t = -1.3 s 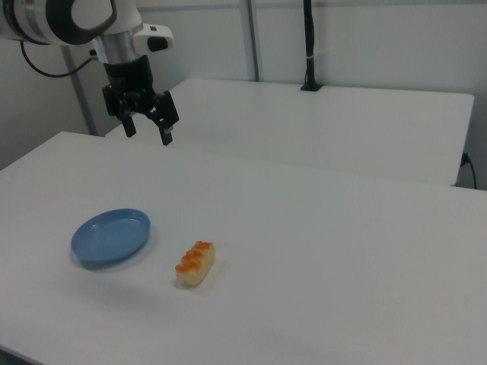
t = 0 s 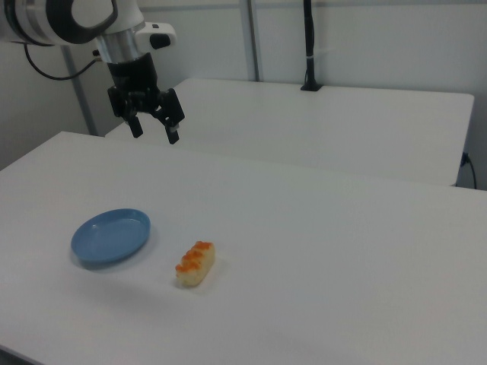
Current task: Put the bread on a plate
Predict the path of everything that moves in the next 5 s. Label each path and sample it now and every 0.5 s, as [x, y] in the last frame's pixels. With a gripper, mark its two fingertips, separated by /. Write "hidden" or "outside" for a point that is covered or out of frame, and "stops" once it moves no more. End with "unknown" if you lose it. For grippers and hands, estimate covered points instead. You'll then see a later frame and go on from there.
orange-topped bread roll: [196, 264] [196, 264] [196, 264] [196, 264] [196, 264] [196, 264] [196, 264] [196, 264] [193, 262] [168, 243] [142, 224]
gripper: [176, 142]/[144, 137] [174, 146]/[141, 141] [176, 148]/[143, 143] [183, 176]/[150, 169] [198, 215]/[166, 207] [208, 245]/[177, 237] [216, 258]/[185, 250] [213, 260]/[183, 254] [211, 268]/[184, 263] [202, 263]/[192, 261] [154, 231]/[145, 229]

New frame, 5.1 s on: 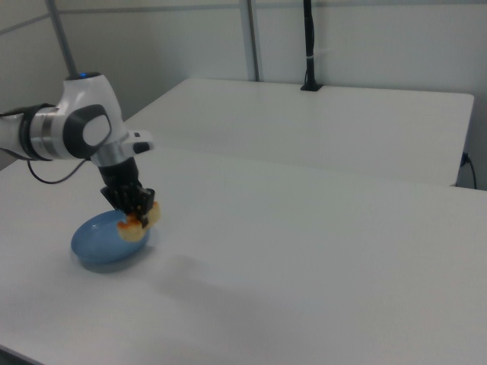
orange-topped bread roll: [139, 221] [121, 227] [104, 233] [108, 236] stops
gripper: [146, 226]/[137, 224] [110, 231]/[103, 229] [111, 237]/[104, 235] [119, 239]/[105, 234] [126, 230]/[106, 223] [153, 169]/[129, 165] [187, 130]/[154, 126] [207, 133]/[171, 129] [212, 135]/[175, 127] [210, 133]/[173, 126] [212, 123]/[180, 115]

